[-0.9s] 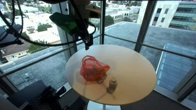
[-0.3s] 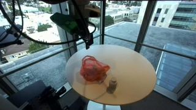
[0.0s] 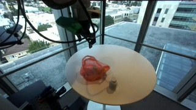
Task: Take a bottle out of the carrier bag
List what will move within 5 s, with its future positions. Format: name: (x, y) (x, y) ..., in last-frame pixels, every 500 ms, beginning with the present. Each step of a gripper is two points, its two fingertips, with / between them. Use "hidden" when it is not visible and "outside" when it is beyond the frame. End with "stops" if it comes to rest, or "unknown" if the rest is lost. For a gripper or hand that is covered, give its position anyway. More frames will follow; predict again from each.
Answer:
slim grey bottle: (95, 72) (95, 72) (95, 72) (95, 72) (95, 72) (95, 72) (95, 72) (95, 72) (97, 69) (100, 63) (108, 58)
gripper: (90, 48)/(81, 42) (96, 53)/(86, 49) (99, 55)/(89, 51) (100, 57)/(89, 54) (100, 62)/(89, 60) (99, 66)/(89, 64) (100, 68)/(89, 66) (97, 69)/(91, 68) (97, 67)/(93, 66) (101, 60)/(98, 59) (111, 52)/(107, 51)

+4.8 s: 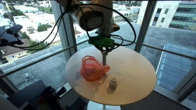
slim grey bottle: (104, 59) (114, 57) (115, 63) (115, 69) (115, 75) (115, 76) stops
gripper: (107, 55)/(102, 54) (117, 52)/(112, 51) (118, 61)/(114, 59) (119, 69)/(115, 67) (119, 72)/(115, 70) (118, 75)/(114, 72) (119, 75)/(112, 71) (119, 73)/(110, 67) (115, 69)/(105, 63) (111, 64)/(101, 59) (105, 62)/(94, 56)

